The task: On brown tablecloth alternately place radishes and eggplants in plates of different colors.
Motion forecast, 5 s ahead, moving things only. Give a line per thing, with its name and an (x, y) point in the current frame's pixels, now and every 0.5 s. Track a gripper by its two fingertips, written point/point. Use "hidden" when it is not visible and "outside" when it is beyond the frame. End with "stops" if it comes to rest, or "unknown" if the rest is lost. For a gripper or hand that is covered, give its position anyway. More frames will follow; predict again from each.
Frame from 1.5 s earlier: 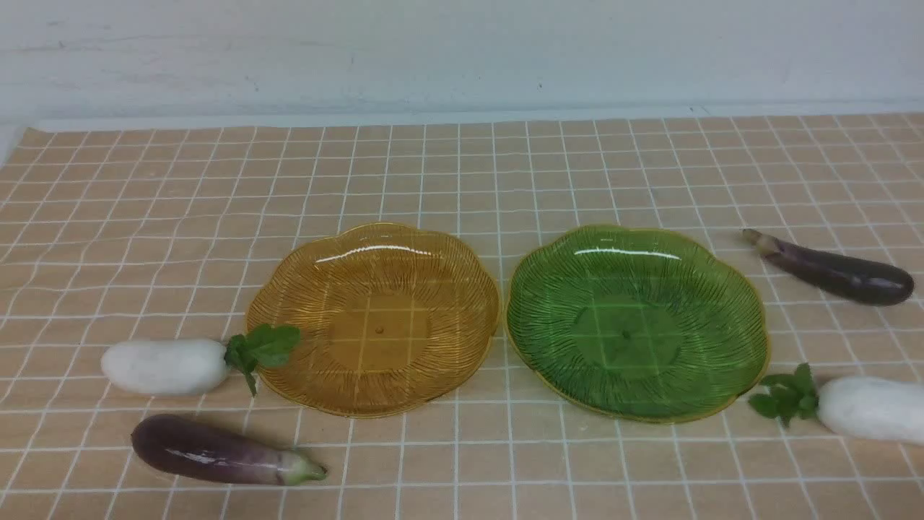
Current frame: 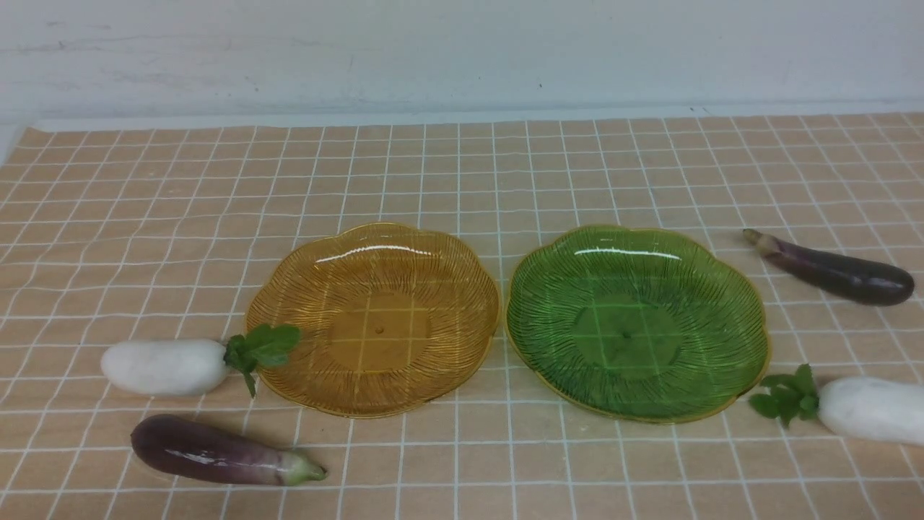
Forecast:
slender dark eggplant: (837, 272) (837, 272) (837, 272) (837, 272) (837, 272) (840, 271) (798, 170) (683, 253) (612, 341) (606, 347) (606, 347)
robot's left gripper: outside (102, 489)/(102, 489) (213, 513)/(217, 513) (192, 511)/(246, 507) (188, 502)/(244, 499) (187, 501)/(244, 498) (188, 505)/(244, 502) (188, 514)/(245, 511) stops
robot's right gripper: outside outside outside (835, 286)/(872, 279) (835, 277)/(875, 257) (849, 296)/(877, 274) (694, 164)/(730, 157) (655, 314)/(703, 274) (895, 333)/(899, 331) (852, 398)/(900, 363) (843, 433)/(887, 401)

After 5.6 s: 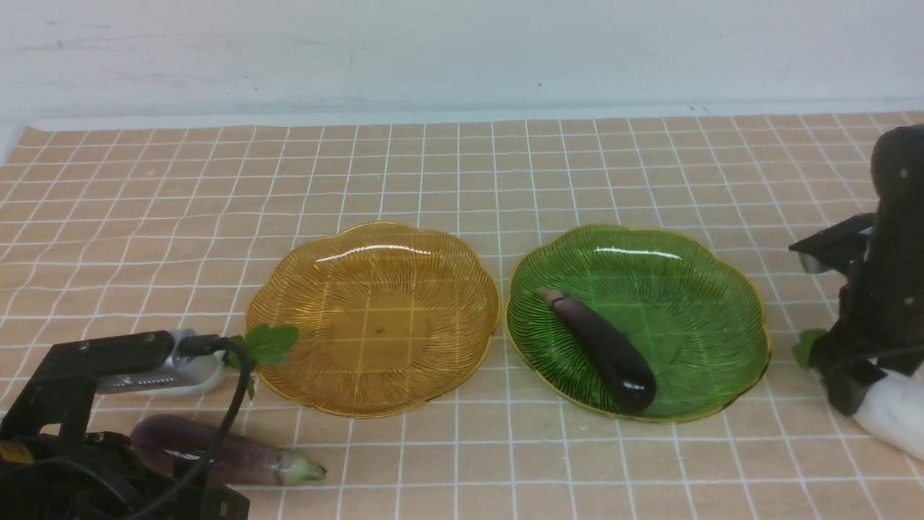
long white radish with leaves: (878, 397) (711, 343) (545, 289) (420, 272) (366, 320) (340, 361) stops
white radish with leaves: (191, 363) (191, 363) (191, 363) (191, 363) (191, 363) (191, 363) (187, 372) (251, 335) (372, 274) (406, 298) (416, 305)
robot's left gripper: (183, 516)/(240, 515) (183, 514)/(240, 513) (181, 422)/(238, 419) (100, 400)/(155, 397) (126, 360)/(144, 356) (136, 378)/(202, 344) (192, 319)/(232, 302) (371, 252)/(407, 230) (320, 264)/(373, 231) (133, 315)/(135, 315) (167, 425)/(216, 400)
robot's right gripper: (850, 415)/(891, 396) (704, 232)/(749, 239) (408, 233)/(452, 233) (467, 220)/(503, 211) (874, 260)/(874, 260) (904, 329)/(905, 329) (904, 329)/(904, 329) (886, 325)/(886, 325) (889, 325)/(889, 325) (888, 325)/(888, 325) (881, 323)/(881, 323)

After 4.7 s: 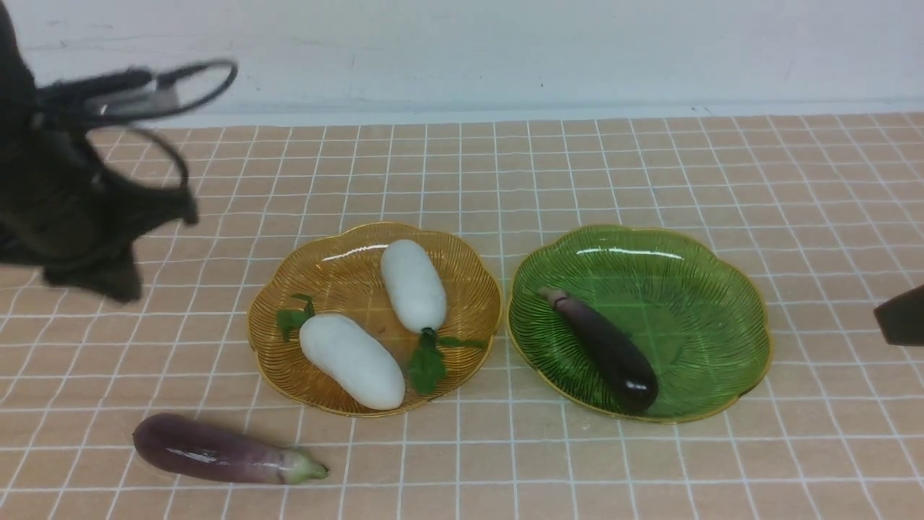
purple eggplant with green stem: (225, 451) (208, 456) (215, 478) (195, 480) (416, 251) (498, 266) (581, 281) (647, 293) stops
robot's left gripper: (146, 411)/(159, 407) (166, 447)/(239, 408) (193, 484)/(253, 453) (195, 442)/(234, 429) (437, 210)/(470, 199) (626, 239)/(675, 223) (575, 124)/(576, 124) (568, 127)/(568, 127) (534, 119)/(534, 119) (462, 118)/(462, 118) (142, 354)/(142, 354)
robot's right gripper: (888, 325)/(888, 325) (878, 322)/(878, 322) (875, 321)/(875, 321) (874, 320)/(874, 320) (865, 317)/(865, 317) (874, 320)/(874, 320) outside outside outside outside outside

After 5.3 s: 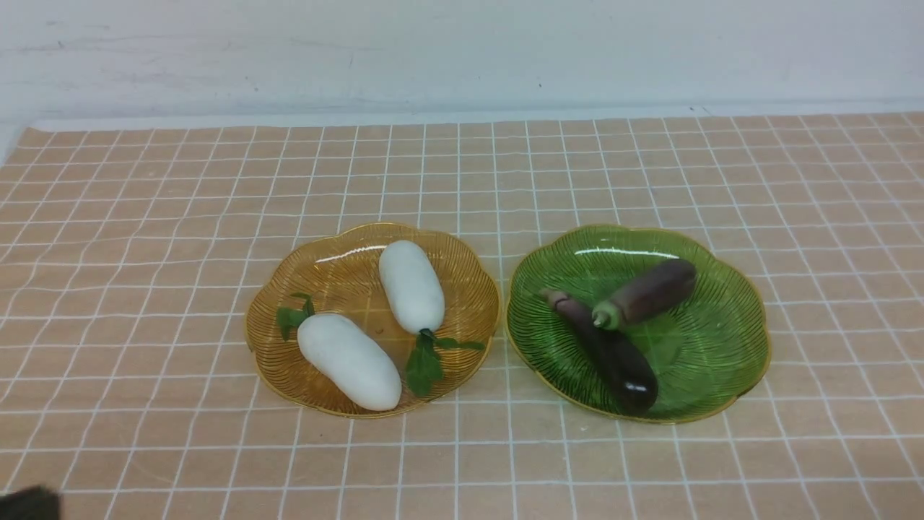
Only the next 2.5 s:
robot's left gripper: (47, 505)/(47, 505) outside (40, 475)/(40, 475) (18, 507)/(19, 507) outside outside

